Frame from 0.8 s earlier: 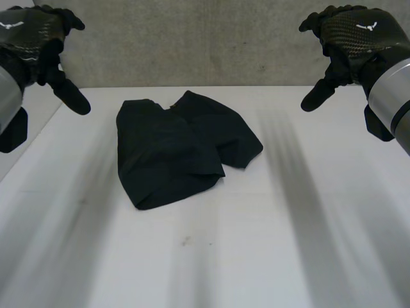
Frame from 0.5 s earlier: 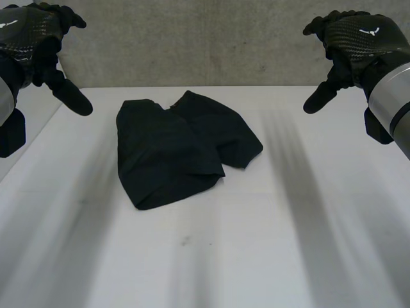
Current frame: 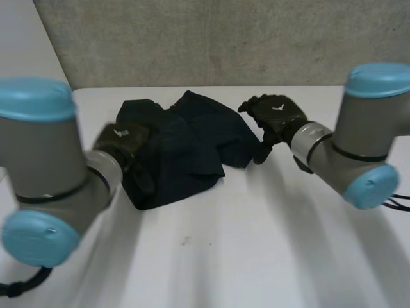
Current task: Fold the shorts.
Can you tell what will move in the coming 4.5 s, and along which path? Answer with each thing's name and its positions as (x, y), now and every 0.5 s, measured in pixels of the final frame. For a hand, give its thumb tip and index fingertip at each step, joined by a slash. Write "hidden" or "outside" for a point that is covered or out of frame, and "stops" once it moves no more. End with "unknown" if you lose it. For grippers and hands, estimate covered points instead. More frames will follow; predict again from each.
dark shorts: (179, 148) (179, 148) (180, 151) (181, 154) (178, 160) (163, 184) (148, 208) (147, 218) (161, 207) (189, 162)
left robot hand: (151, 191)/(157, 133) (147, 196)/(151, 173) (124, 176)/(125, 147) (109, 166)/(108, 128) (121, 189)/(123, 137) (120, 199)/(123, 145) (118, 210)/(123, 154) (117, 236)/(123, 189) (116, 241)/(125, 202) (114, 139)/(132, 90)
right robot hand: (258, 161)/(240, 110) (254, 155)/(243, 132) (217, 220)/(194, 182) (198, 253)/(170, 209) (237, 179)/(223, 156) (233, 196)/(211, 165) (230, 212)/(198, 173) (232, 206)/(206, 173) (248, 174)/(231, 152) (286, 117)/(266, 89)

